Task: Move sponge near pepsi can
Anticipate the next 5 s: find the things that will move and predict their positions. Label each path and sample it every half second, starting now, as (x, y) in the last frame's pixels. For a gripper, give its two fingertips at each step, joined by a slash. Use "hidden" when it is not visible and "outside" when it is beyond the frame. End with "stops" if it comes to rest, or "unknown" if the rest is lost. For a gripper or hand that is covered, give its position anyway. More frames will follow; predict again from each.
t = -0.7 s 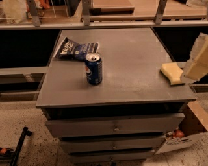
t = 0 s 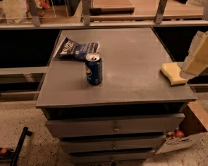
yellow sponge: (174, 74) (174, 74) (174, 74) (174, 74) (175, 74) (175, 74) (176, 75) (176, 74) (174, 65) (170, 58) (162, 54)
robot gripper: (185, 77)/(188, 3) (181, 78)/(183, 22) (176, 83)/(179, 37) (171, 87)/(176, 49) (169, 89)/(175, 55) (167, 91)/(174, 61) (169, 86)/(173, 65) (170, 79)/(172, 65) (169, 70)/(171, 57) (165, 64)/(167, 50) (158, 60)/(158, 47)

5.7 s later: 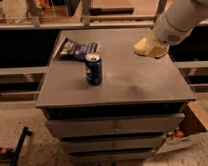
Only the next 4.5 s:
yellow sponge: (151, 48) (148, 49) (145, 50) (141, 52) (135, 54) (131, 56) (127, 58) (122, 60) (121, 64) (117, 79)
robot gripper: (148, 55)/(147, 43) (146, 57)/(144, 44) (143, 58)/(142, 45) (140, 59)/(138, 47) (135, 62)/(132, 51) (131, 63)/(128, 52) (128, 65)/(124, 54) (123, 67)/(119, 56) (122, 71)/(118, 60) (132, 82)/(116, 43)

